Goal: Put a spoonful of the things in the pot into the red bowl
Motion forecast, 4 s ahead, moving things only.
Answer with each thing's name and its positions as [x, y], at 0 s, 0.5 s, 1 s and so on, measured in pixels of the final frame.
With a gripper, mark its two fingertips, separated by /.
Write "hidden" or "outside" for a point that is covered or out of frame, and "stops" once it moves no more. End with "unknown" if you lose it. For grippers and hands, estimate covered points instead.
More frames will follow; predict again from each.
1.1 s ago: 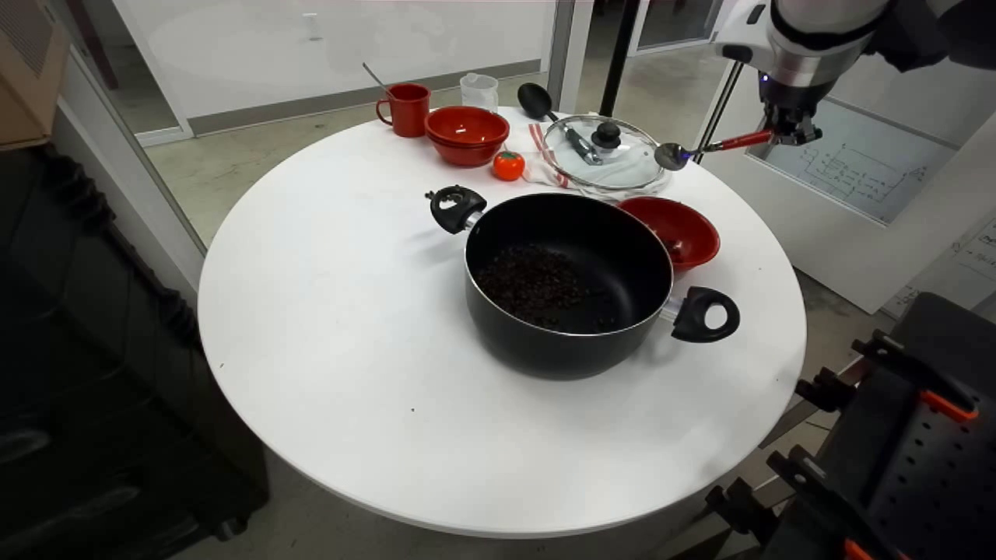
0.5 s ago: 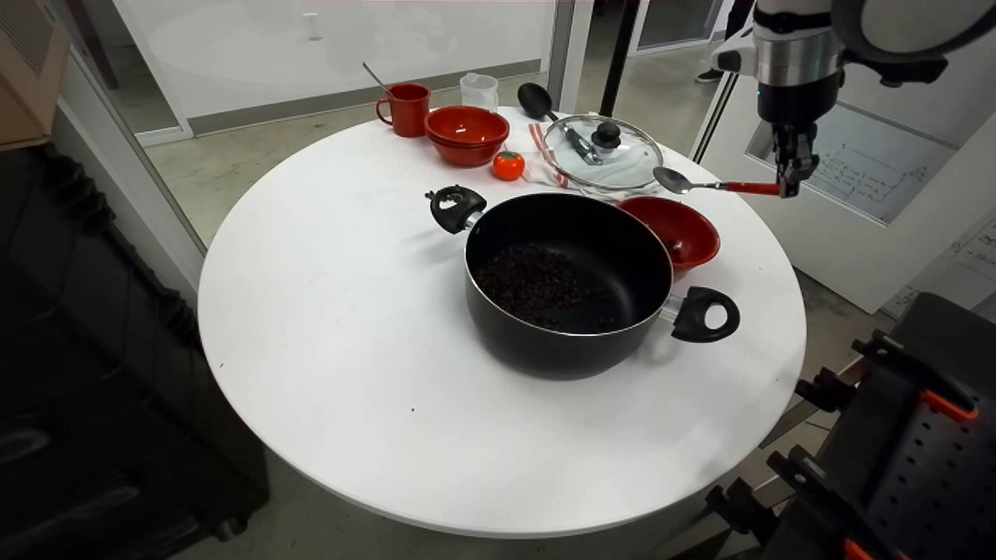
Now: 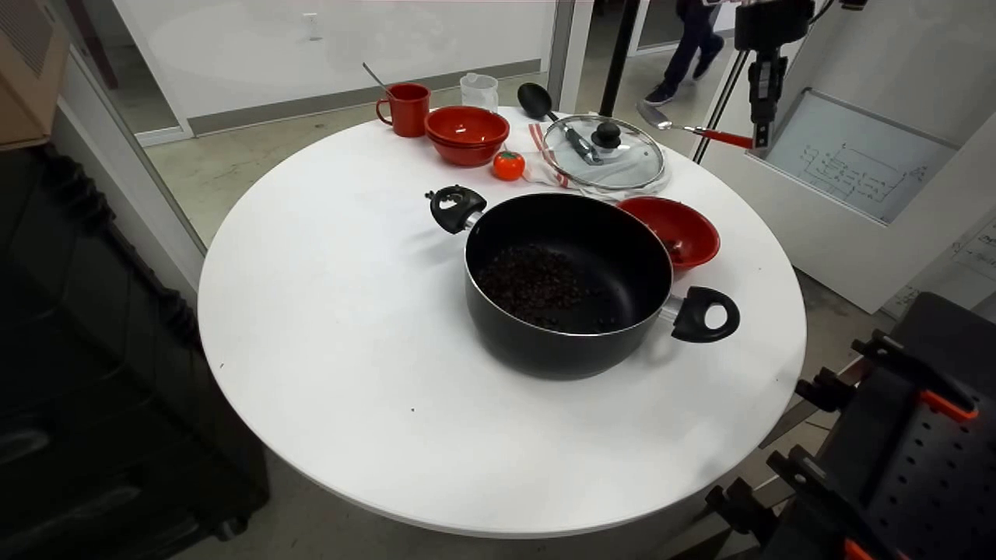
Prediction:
metal spoon with red handle: [700, 132] [719, 161] [714, 194] [698, 211] [687, 220] stops
gripper: [764, 145]/[763, 150] [785, 169]/[784, 172] [787, 203]/[787, 207] [766, 219]/[767, 223] [743, 231]/[744, 236] [735, 220]/[738, 233] [715, 174]/[726, 189] [737, 157]/[765, 167] [772, 157]/[810, 169]

